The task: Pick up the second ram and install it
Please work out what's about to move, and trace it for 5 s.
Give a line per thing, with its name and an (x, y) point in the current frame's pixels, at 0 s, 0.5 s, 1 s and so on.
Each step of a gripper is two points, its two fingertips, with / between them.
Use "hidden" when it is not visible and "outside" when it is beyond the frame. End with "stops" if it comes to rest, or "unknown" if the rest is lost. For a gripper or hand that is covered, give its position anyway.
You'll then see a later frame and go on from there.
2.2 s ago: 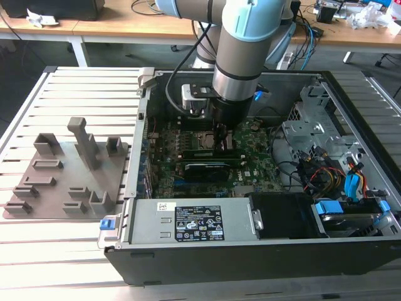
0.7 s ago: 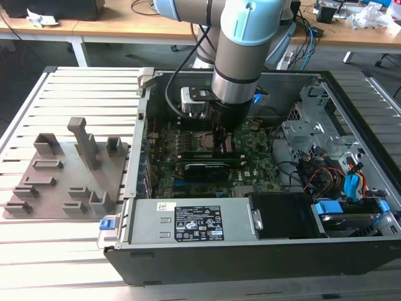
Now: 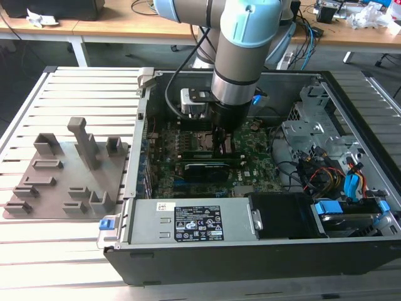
gripper: (215, 158)/(215, 162) (215, 150)/(216, 154) (216, 144)/(216, 144) (216, 144)/(216, 144) (221, 144)/(221, 144) (236, 154)/(236, 154) (235, 154)/(236, 154) (215, 154)/(215, 155) (196, 155)/(196, 156) (195, 156)/(195, 156) (210, 154)/(210, 154)

